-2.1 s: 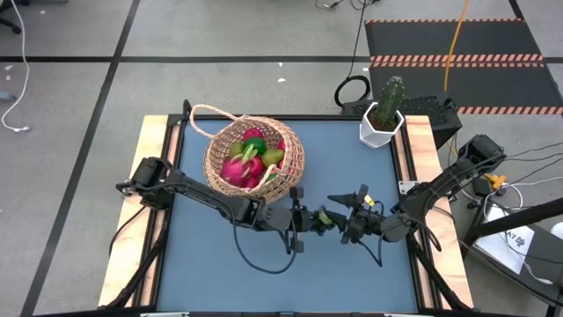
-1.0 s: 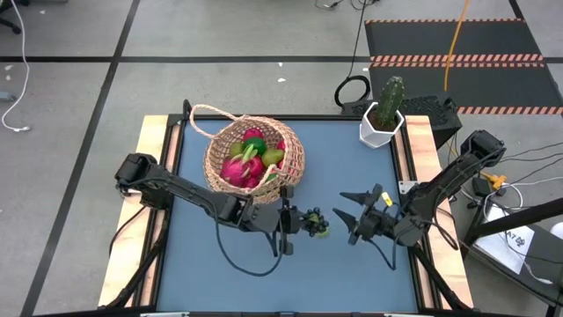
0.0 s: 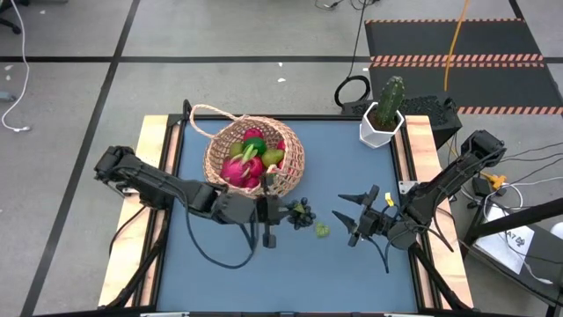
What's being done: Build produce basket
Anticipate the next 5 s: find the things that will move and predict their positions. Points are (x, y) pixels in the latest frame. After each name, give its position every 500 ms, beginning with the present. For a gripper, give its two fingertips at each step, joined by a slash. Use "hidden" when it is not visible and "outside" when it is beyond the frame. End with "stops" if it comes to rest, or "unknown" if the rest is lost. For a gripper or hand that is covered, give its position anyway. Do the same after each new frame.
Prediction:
dark grape bunch: (301, 213) (295, 199) (283, 186) (278, 203) (272, 219) (268, 228) (268, 194) (261, 158) (255, 142) (256, 141) (261, 150)
robot's left gripper: (299, 208)/(299, 210) (291, 193)/(292, 195) (280, 181)/(280, 183) (279, 186)/(280, 188) (270, 221)/(269, 222) (266, 221)/(265, 223) (266, 187)/(266, 189) (247, 136)/(247, 137) (240, 115)/(241, 116) (260, 143)/(260, 144) (260, 150)/(260, 151)

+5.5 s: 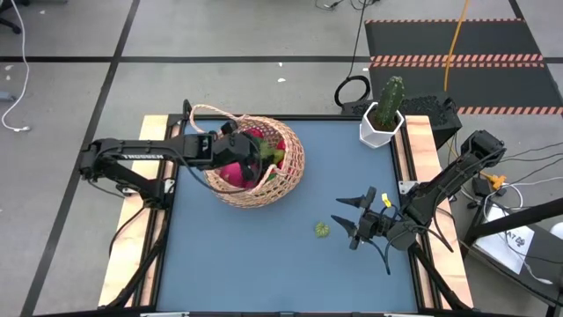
robot's left gripper: (256, 143)/(259, 150) (246, 135)/(252, 146) (232, 170)/(233, 173) (231, 200)/(231, 200) (232, 205)/(232, 205) (234, 204)/(234, 204) (234, 200)/(234, 201) (232, 200)/(232, 201) (226, 201)/(226, 201) (221, 199)/(221, 200) (217, 195)/(217, 196)
robot's right gripper: (331, 215)/(336, 200) (332, 215)/(336, 200) (334, 218)/(337, 205) (346, 212)/(347, 208) (351, 205)/(351, 205) (348, 205)/(348, 205) (348, 205)/(348, 205) (349, 203)/(349, 203) (352, 202)/(352, 202) (357, 207)/(357, 207) (361, 206)/(361, 206)

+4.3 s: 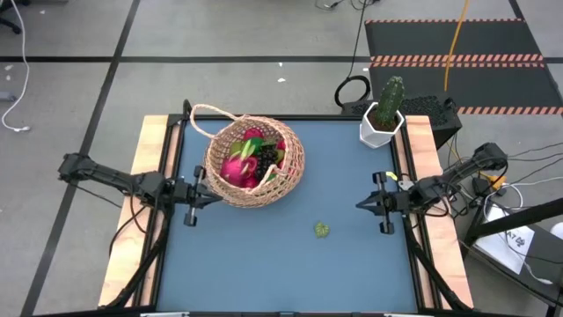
robot's left gripper: (223, 200)/(223, 200) (218, 197)/(218, 198) (218, 189)/(218, 190) (220, 187)/(220, 188) (220, 187)/(220, 187) (221, 188)/(221, 189) (221, 189)/(221, 189) (221, 192)/(221, 192) stops
robot's right gripper: (354, 207)/(354, 207) (360, 207)/(360, 207) (361, 207)/(361, 207) (360, 208)/(360, 208) (357, 204)/(357, 204) (353, 196)/(353, 196) stops

